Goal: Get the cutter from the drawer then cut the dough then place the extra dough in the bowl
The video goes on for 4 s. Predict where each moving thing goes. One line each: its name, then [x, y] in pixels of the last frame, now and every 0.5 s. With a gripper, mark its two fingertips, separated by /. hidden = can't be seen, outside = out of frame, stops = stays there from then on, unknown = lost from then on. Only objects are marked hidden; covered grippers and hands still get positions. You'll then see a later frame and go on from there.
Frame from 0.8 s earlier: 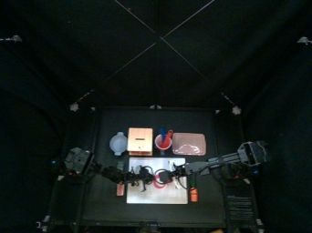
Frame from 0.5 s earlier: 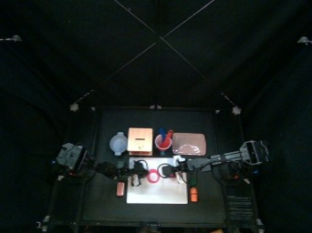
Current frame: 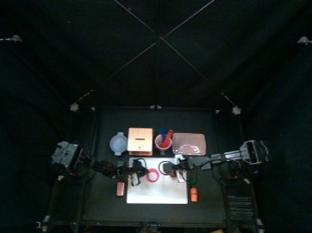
pink dough ring: [153, 175] [152, 175] [152, 175] [151, 173] [149, 168] [147, 163] [140, 157] [129, 150] [120, 144]
left gripper: [148, 174]/[148, 171] [149, 175]/[149, 170] [151, 175]/[150, 169] [151, 173]/[150, 167] [148, 167]/[147, 163] [146, 161]/[145, 158] [139, 154]/[139, 153] [128, 147]/[127, 146] [118, 141]/[118, 140]
right gripper: [171, 175]/[171, 171] [170, 176]/[170, 172] [168, 177]/[168, 173] [167, 177]/[168, 173] [167, 176]/[167, 173] [166, 175]/[167, 172] [166, 174]/[166, 171] stops

